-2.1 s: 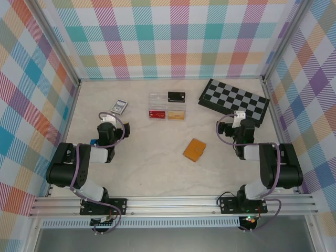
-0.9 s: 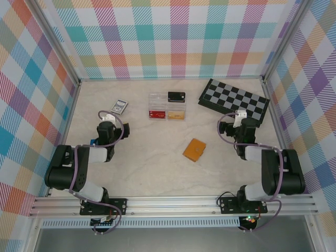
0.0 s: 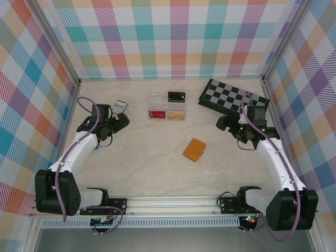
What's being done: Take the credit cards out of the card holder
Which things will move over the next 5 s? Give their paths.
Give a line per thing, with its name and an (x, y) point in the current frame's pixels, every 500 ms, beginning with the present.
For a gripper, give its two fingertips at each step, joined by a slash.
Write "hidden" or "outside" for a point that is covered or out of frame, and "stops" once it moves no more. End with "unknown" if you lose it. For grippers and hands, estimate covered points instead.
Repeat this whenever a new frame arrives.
orange card holder: (194, 150) (194, 150) (189, 152) (181, 155) (181, 155) (181, 155) (181, 153) (181, 152) (180, 152) stops
robot's left gripper: (109, 128)/(126, 121) (135, 133)/(149, 128) (148, 136)/(159, 132) (157, 149)/(166, 145) (166, 155)/(172, 153) (171, 155)/(176, 152) (176, 152)/(178, 151) stops
robot's right gripper: (220, 124)/(235, 131) (202, 143)/(217, 149) (192, 144)/(202, 146) (180, 143)/(190, 144) (185, 148)/(194, 150) (182, 150)/(189, 151) (182, 150)/(188, 152) (183, 150)/(191, 150) (183, 150)/(190, 150) (191, 147)/(195, 147) (189, 147)/(193, 147)

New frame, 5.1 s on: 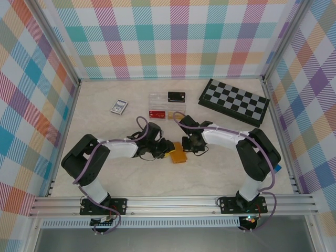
orange card holder: (177, 152) (173, 152) (170, 152) (169, 153) (172, 150) stops
robot's left gripper: (172, 151)/(175, 150) (153, 145)/(168, 138) (141, 142)/(156, 135) (141, 142)/(156, 134) (151, 146)/(163, 139) (161, 149)/(166, 146) (163, 149)/(167, 147) (164, 149)/(168, 147) (165, 150)/(169, 148) (168, 151)/(171, 149) (173, 149)/(177, 147)
robot's right gripper: (189, 148)/(191, 148) (184, 144)/(185, 144) (173, 142)/(174, 142) (178, 141)/(179, 141) (192, 143)/(193, 143) (194, 146)/(195, 146) (194, 146)/(195, 146) (193, 147)/(194, 147) stops

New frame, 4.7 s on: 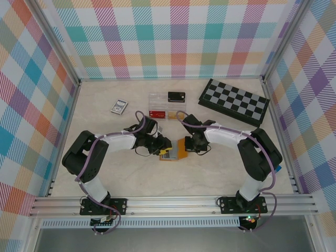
robot's left gripper: (169, 150)/(173, 148) (177, 148)/(181, 146) (179, 147)/(184, 144) (180, 147)/(182, 146) (179, 144)/(181, 144) (164, 143)/(167, 143) (162, 147)/(163, 146) (161, 149)/(162, 149) (162, 151)/(163, 150) (160, 148)/(161, 148) (163, 149)/(164, 149)
robot's right gripper: (192, 148)/(193, 148) (190, 149)/(191, 149) (192, 145)/(199, 146) (187, 145)/(190, 145) (185, 149)/(187, 149) (179, 146)/(181, 146) (172, 144)/(174, 144) (174, 146)/(177, 146) (175, 147)/(179, 147) (173, 143)/(175, 143) (173, 145)/(175, 146)

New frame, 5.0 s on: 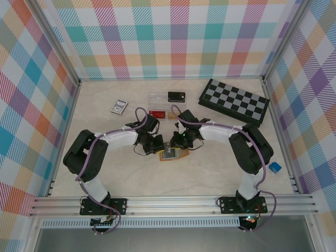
robot's right gripper: (173, 145)/(175, 146) (176, 146)/(178, 146) (175, 147)/(177, 147) (175, 147)/(177, 148) (175, 147)/(176, 147) (176, 147)/(176, 147) (176, 147)/(178, 148) (174, 149)/(177, 149) (174, 150)/(176, 150) (177, 149)/(177, 149) (180, 149)/(180, 150)

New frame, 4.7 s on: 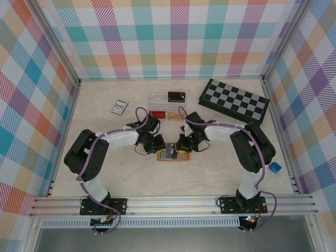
black VIP credit card: (171, 151) (174, 150) (177, 148) (175, 140) (173, 132) (172, 128) (171, 124) (173, 113) (177, 94) (178, 88) (178, 93)
robot's left gripper: (162, 148)/(164, 148) (162, 148)/(163, 148) (163, 143)/(167, 141) (167, 138)/(172, 133) (172, 128)/(172, 127) (171, 122)/(171, 122) (171, 119)/(171, 119) (152, 127)/(161, 117) (134, 135)/(148, 126) (136, 136)/(150, 127) (136, 136)/(150, 128)
robot's right gripper: (178, 150)/(179, 150) (182, 149)/(182, 149) (183, 145)/(183, 146) (180, 136)/(180, 136) (179, 131)/(179, 131) (175, 124)/(178, 128) (175, 124)/(176, 126) (178, 113)/(178, 113) (183, 97)/(183, 97) (185, 90)/(185, 90) (184, 93)/(184, 93)

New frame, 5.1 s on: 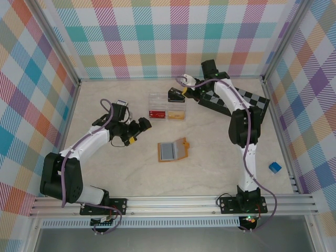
black VIP credit card: (177, 94) (178, 96) (179, 97) (179, 99) (178, 100) stops
robot's right gripper: (185, 93)/(185, 93) (188, 94)/(188, 94) (188, 97)/(188, 97) (188, 100)/(188, 100) (186, 100)/(187, 97) (189, 94)/(192, 90) (191, 93)/(198, 93) (186, 94)/(192, 95) (184, 95)/(189, 96) (185, 94)/(191, 95) (179, 115)/(188, 115)

